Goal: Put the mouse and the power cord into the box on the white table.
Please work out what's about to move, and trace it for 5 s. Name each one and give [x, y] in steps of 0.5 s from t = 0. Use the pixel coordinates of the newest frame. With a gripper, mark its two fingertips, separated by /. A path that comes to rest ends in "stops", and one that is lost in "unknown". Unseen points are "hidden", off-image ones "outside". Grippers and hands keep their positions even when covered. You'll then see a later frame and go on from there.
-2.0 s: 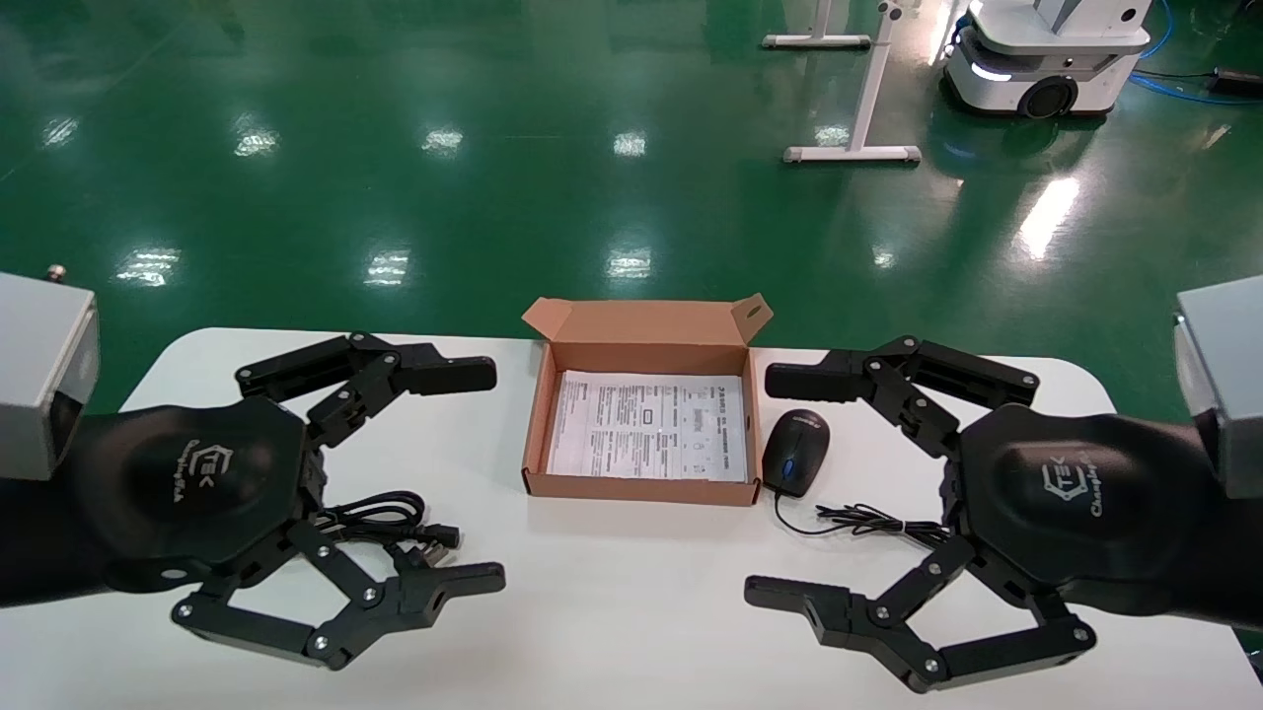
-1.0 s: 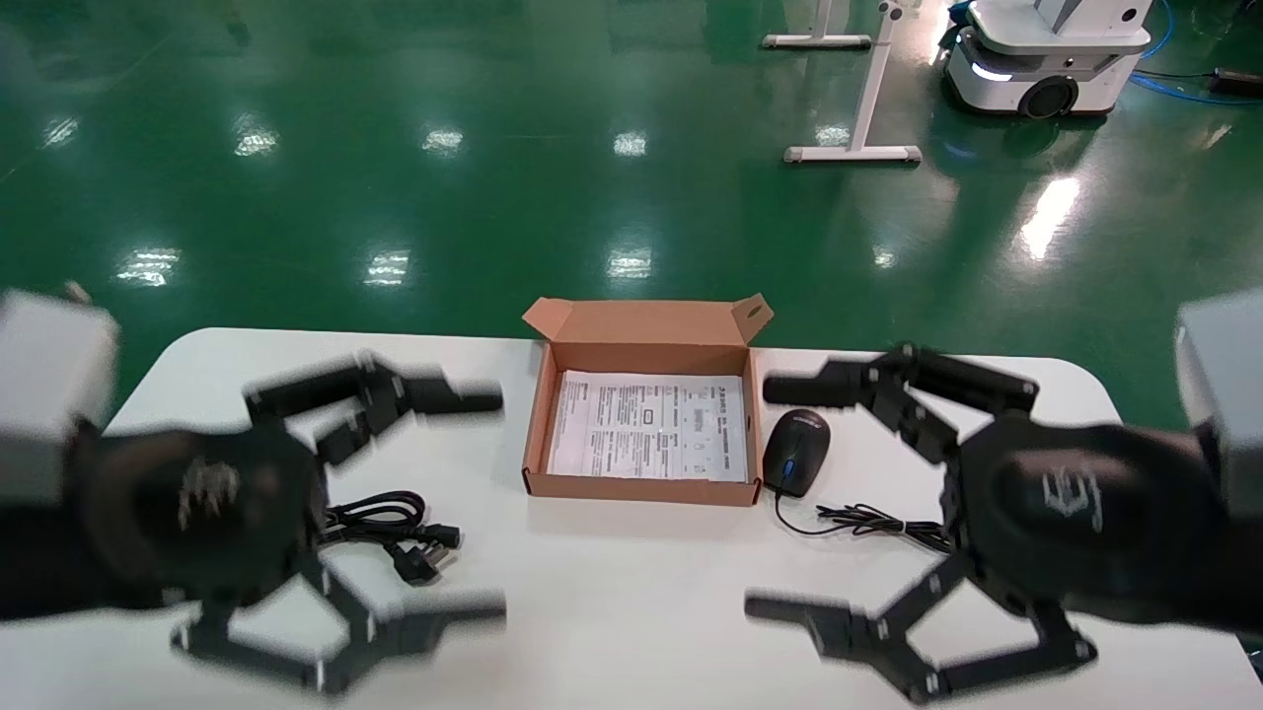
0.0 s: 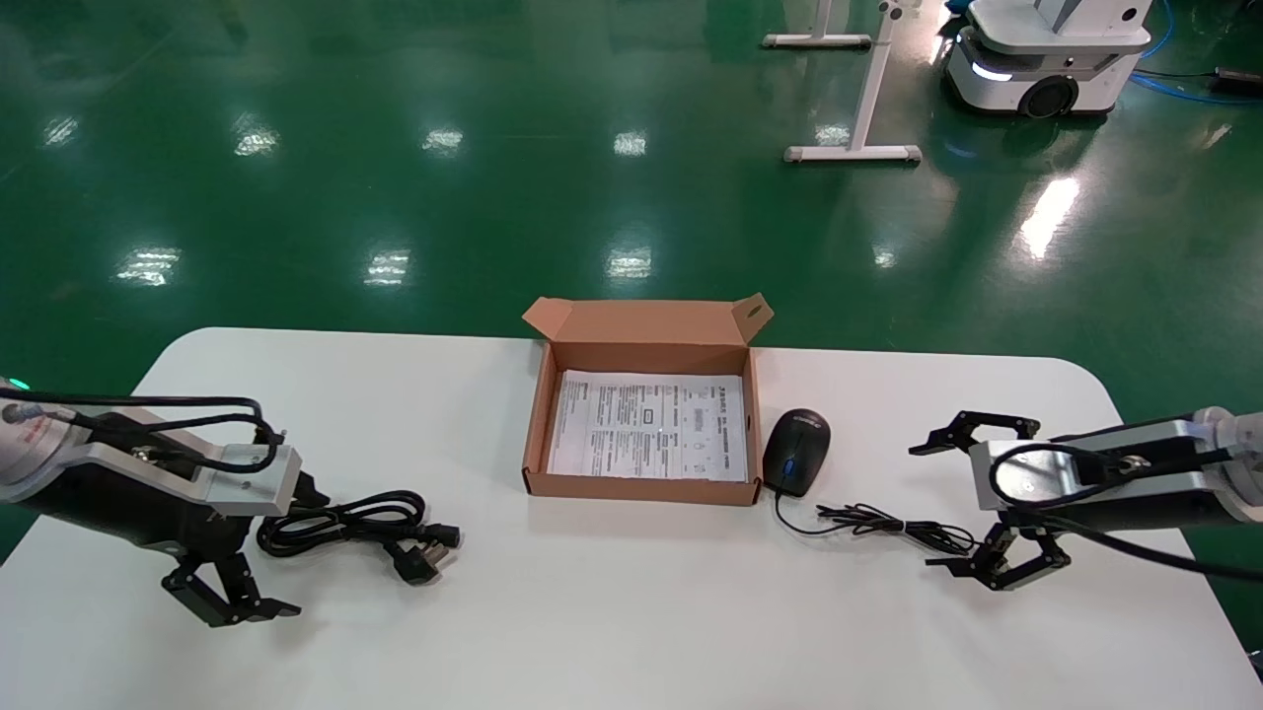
black wired mouse: [795, 454] [795, 454] [795, 454] [795, 454] [802, 440] [818, 407] [804, 364] [678, 407] [636, 432] [648, 441] [651, 440]
black bundled power cord: [365, 531] [365, 531] [366, 533] [368, 537] [372, 500] [379, 401] [392, 199] [407, 198] [428, 211] [438, 255] [562, 278]
robot's left gripper: [298, 597]/[327, 511] [308, 587]/[333, 506] [313, 586]/[336, 508] [322, 577]/[339, 517] [333, 560]/[341, 534] [347, 437]/[349, 426] [371, 187]/[370, 177] [380, 196]/[379, 186] [395, 224]/[394, 214] [408, 254]/[408, 244] [520, 276]/[519, 268]
robot's right gripper: [937, 554]/[922, 465] [920, 548]/[905, 465] [918, 548]/[905, 469] [911, 539]/[901, 478] [903, 520]/[898, 493] [916, 383]/[915, 375] [824, 191]/[823, 183] [709, 272]/[708, 266] [655, 346]/[654, 340] [650, 379]/[648, 372] [754, 325]/[747, 301]

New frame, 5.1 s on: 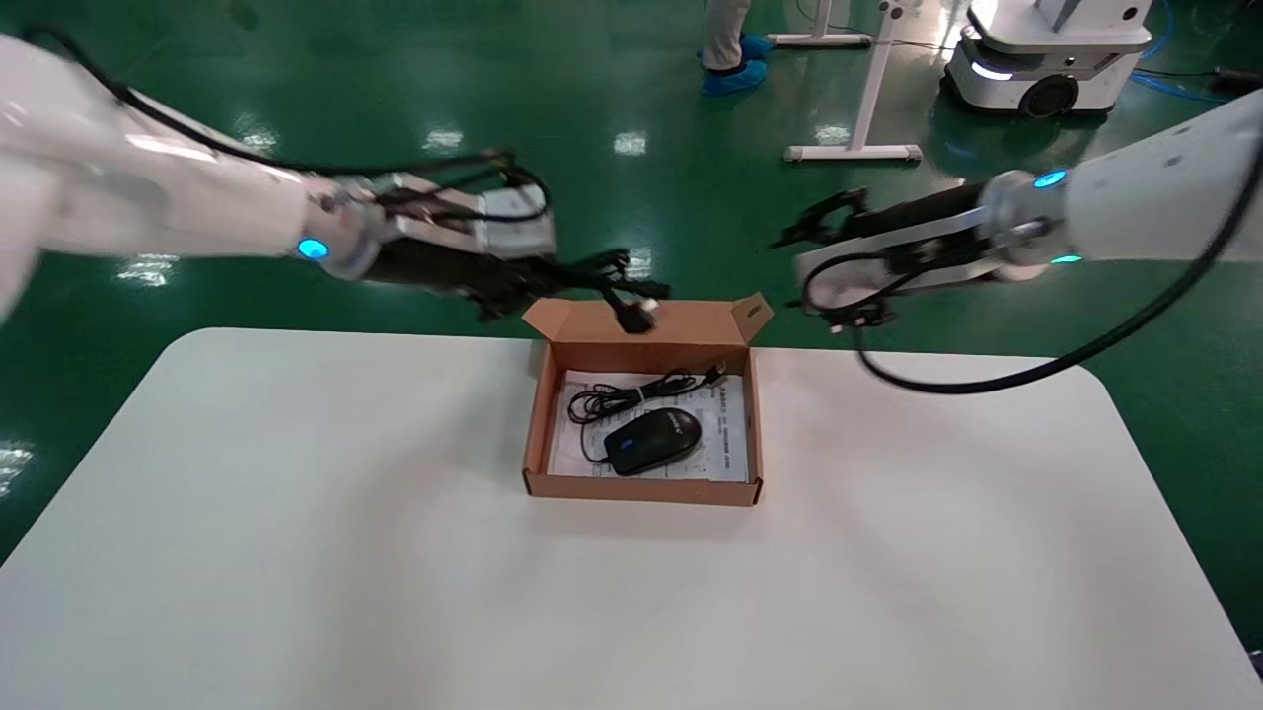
black bundled power cord: [588, 282] [649, 352] [667, 379] [656, 381] stops
robot's left gripper: [552, 292]/[552, 284] [636, 367]/[636, 359] [653, 385]/[652, 373] [663, 402]/[654, 364] [629, 414]/[607, 339] [551, 460]/[532, 344] [466, 569]/[468, 402] [465, 569]/[467, 402] [470, 560]/[471, 397] stops
robot's right gripper: [803, 311]/[794, 281] [988, 321]/[969, 259] [963, 333]/[953, 251] [870, 357]/[880, 265] [811, 387]/[834, 285] [784, 455]/[807, 332] [787, 578]/[794, 410] [788, 576]/[795, 409] [788, 567]/[796, 404] stops

